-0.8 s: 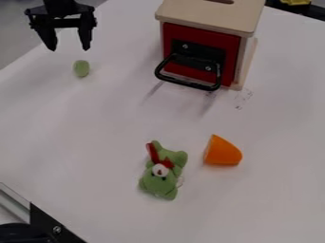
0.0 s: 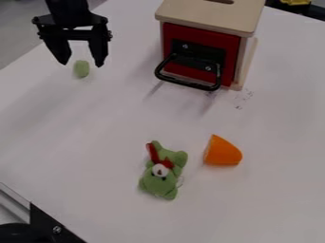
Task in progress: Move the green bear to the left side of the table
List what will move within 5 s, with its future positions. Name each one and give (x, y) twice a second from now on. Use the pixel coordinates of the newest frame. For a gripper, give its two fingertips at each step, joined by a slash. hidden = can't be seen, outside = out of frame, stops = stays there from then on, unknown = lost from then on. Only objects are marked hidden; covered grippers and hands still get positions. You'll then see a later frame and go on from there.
green plush bear: (162, 171) (162, 171) (162, 171) (162, 171) (164, 171) (158, 160) (143, 128) (119, 72) (95, 44) (66, 38) (48, 52)
black robot gripper: (64, 64)/(100, 66) (65, 94)/(99, 104) (85, 143)/(114, 167) (111, 167)/(139, 194) (133, 183)/(157, 210) (134, 181)/(149, 197) (122, 158)/(131, 165) (104, 101)/(114, 106) (87, 70)/(97, 72) (64, 60)/(74, 60) (51, 71)/(61, 71)

